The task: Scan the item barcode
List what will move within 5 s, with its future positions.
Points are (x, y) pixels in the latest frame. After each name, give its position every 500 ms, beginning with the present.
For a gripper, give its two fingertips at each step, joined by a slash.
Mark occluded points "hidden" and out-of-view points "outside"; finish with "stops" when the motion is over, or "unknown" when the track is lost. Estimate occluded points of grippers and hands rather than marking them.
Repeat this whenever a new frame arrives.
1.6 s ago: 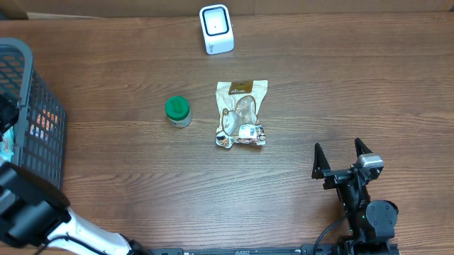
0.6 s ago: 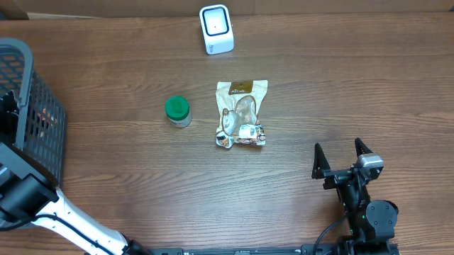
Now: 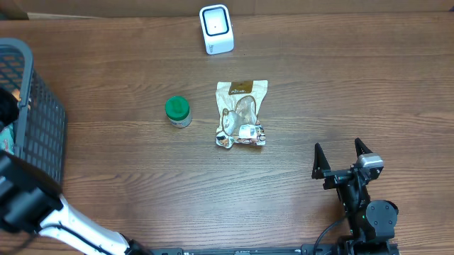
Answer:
small orange packet: (19, 98) (114, 103) (209, 108) (211, 135) (205, 143) stops
robot's left gripper: (19, 109)/(19, 109) (81, 72)/(82, 72) (200, 117)/(200, 117) (206, 143)/(206, 143) (192, 154)/(218, 137) (169, 103)/(169, 103) (38, 97)/(38, 97) outside outside outside/(16, 142) (4, 152)/(4, 151)

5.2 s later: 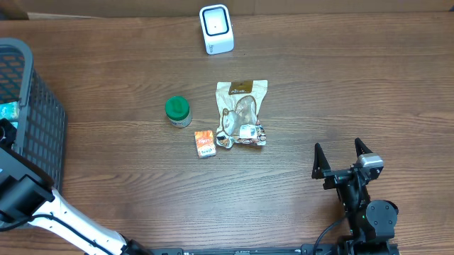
teal wipes pack: (4, 142) (17, 87) (56, 58) (172, 117) (178, 137) (182, 149) stops
robot's left gripper: (7, 153)/(7, 153) outside (73, 79)/(73, 79) (171, 136)/(171, 136) (164, 150)/(181, 147) (168, 124)/(182, 122) (30, 64)/(59, 46) outside outside outside/(8, 113) outside/(13, 116)

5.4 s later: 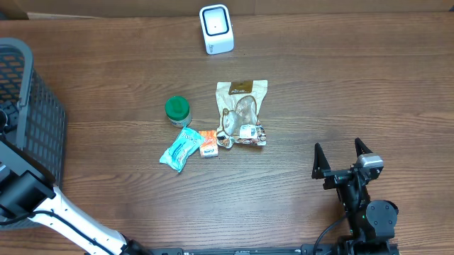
robot's left gripper: (10, 125)/(10, 124) (12, 133)/(12, 133) outside/(12, 117) (8, 135)/(18, 124) (20, 140)/(20, 139) outside (31, 63)/(31, 63) (146, 89)/(146, 89) (180, 123)/(180, 123) (177, 133)/(178, 132) (174, 137)/(174, 137)

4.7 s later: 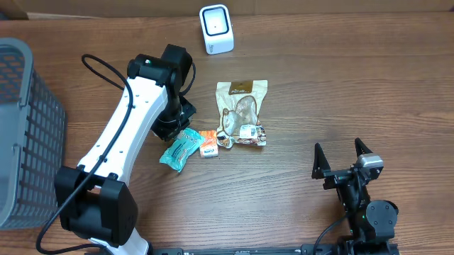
robot's left gripper: (177, 133)/(177, 133) (172, 142)/(172, 142) (173, 142)/(173, 142) (162, 154)/(183, 131) (160, 145)/(188, 129) (172, 107)/(172, 107) (175, 120)/(175, 120) (191, 124)/(191, 124) (195, 124)/(195, 124) (195, 123)/(195, 123) (179, 115)/(179, 115)

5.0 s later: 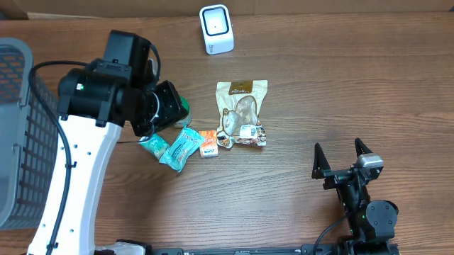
robot's left gripper: (179, 115)/(179, 115) (161, 111)/(161, 111) (122, 121)/(158, 98) (97, 112)/(141, 102) (79, 107)/(124, 106) (78, 106)/(122, 102) stops
robot's right gripper: (318, 145)/(355, 140) (318, 145)/(355, 140) (318, 145)/(355, 140) (318, 145)/(355, 140) (318, 145)/(355, 139) (301, 154)/(333, 142) (302, 154)/(333, 149) (285, 134)/(309, 142) (288, 139)/(291, 141) (290, 145)/(290, 145) (302, 145)/(302, 145)

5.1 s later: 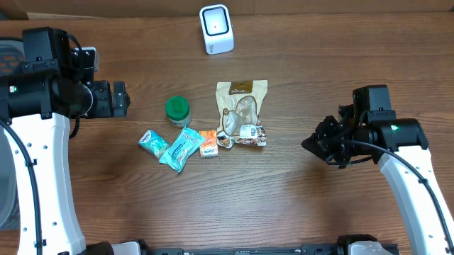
beige and brown snack pouch: (241, 114) (241, 114) (241, 114) (241, 114) (241, 114) (246, 114) (256, 113) (263, 113) (263, 113) (265, 116) (275, 131)
robot's right gripper: (304, 145)/(304, 145) (301, 133)/(321, 143) (259, 130)/(286, 130) (248, 114)/(269, 114) (219, 124)/(238, 125) (227, 136)/(246, 139) (274, 107)/(295, 115) (276, 103)/(298, 119) (236, 93)/(264, 98) (224, 102)/(249, 101) (228, 134)/(253, 134)

